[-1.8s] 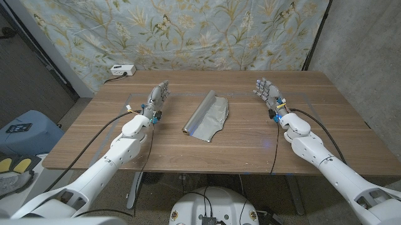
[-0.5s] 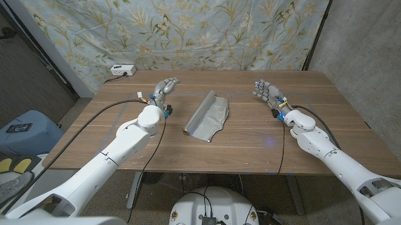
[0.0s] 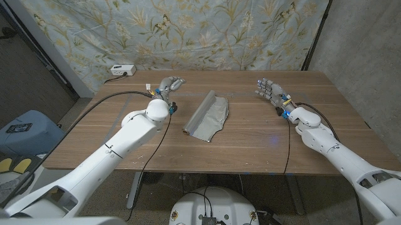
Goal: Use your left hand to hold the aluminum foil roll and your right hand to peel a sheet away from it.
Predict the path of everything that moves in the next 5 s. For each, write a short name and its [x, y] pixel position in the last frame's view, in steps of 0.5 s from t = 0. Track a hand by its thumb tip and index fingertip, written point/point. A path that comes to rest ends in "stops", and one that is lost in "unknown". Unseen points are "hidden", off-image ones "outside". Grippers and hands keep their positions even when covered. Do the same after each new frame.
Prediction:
left robot hand: [185, 81]/[180, 83] [190, 80]/[187, 83] [193, 79]/[189, 83] [195, 82]/[189, 84] [198, 83]/[190, 86] [198, 86]/[190, 88] [201, 89]/[192, 91] [204, 92]/[193, 93] [207, 95]/[194, 95] [209, 98]/[195, 97] [211, 100]/[196, 98]

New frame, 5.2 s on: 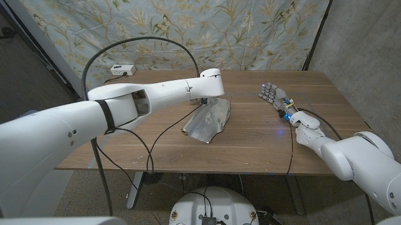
left robot hand: [211, 101]/[197, 99] [211, 102]/[197, 99] [211, 102]/[197, 100] [211, 104]/[197, 101] [210, 105]/[198, 102] [209, 105]/[198, 102] [209, 103]/[199, 101] [208, 102]/[201, 101] [209, 100]/[203, 100] [210, 98]/[205, 99] [211, 96]/[207, 99]

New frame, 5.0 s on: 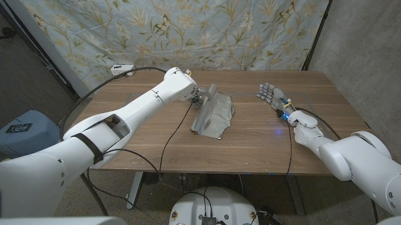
aluminum foil roll: [213, 112] [217, 111] [220, 109] [221, 108] [223, 105] [224, 103] [224, 100] stops
left robot hand: [211, 96]/[207, 99] [213, 94]/[210, 98] [213, 92]/[211, 97] [211, 90]/[211, 96] [210, 88]/[212, 96] [209, 87]/[212, 95] [209, 85]/[212, 93] [209, 84]/[212, 92] [210, 86]/[212, 94] stops
right robot hand: [261, 86]/[266, 83] [260, 87]/[265, 84] [258, 87]/[263, 84] [256, 88]/[260, 85] [252, 88]/[256, 86] [249, 89]/[252, 87] [246, 89]/[249, 87] [244, 90]/[246, 87] [242, 91]/[244, 89] [242, 91]/[242, 89] [244, 91]/[241, 91]

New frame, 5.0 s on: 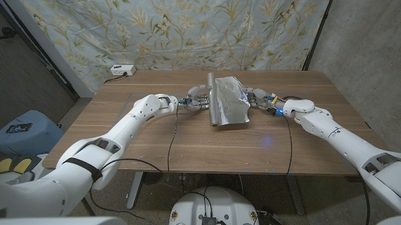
aluminum foil roll: [227, 100] [227, 98] [227, 97] [226, 96] [226, 92] [227, 90] [227, 90] [228, 90] [227, 91] stops
robot's left hand: [214, 91] [216, 89] [217, 88] [218, 86] [218, 85] [217, 85] [218, 86] [218, 88] [219, 89] [221, 89] [223, 86]

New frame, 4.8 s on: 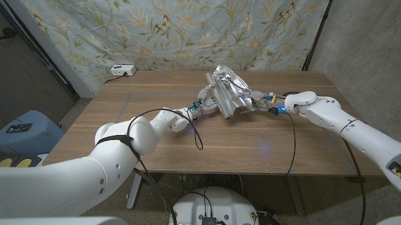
aluminum foil roll: [228, 92] [229, 94] [228, 93] [228, 94] [230, 95] [231, 96] [233, 96] [236, 96] stops
right robot hand: [240, 96]/[237, 93] [238, 96]/[236, 92] [237, 96]/[234, 92] [237, 95]/[234, 92] [238, 94]/[235, 91] [239, 94]/[237, 90] [241, 92]/[239, 89] [246, 90]/[245, 85] [248, 91]/[249, 85] [250, 92]/[252, 86] [253, 93]/[254, 87]

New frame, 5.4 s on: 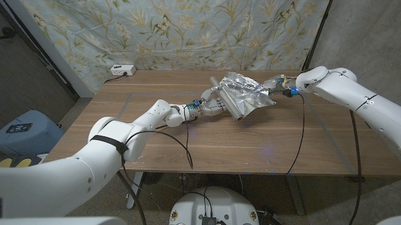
right robot hand: [256, 91]/[256, 86] [259, 88]/[259, 84] [263, 86]/[263, 83] [266, 84]/[266, 82] [269, 83]/[269, 81] [273, 81]/[272, 81] [276, 79]/[275, 81] [278, 78]/[276, 82] [276, 75]/[276, 80] [274, 74]/[274, 81] [271, 73]/[272, 81]

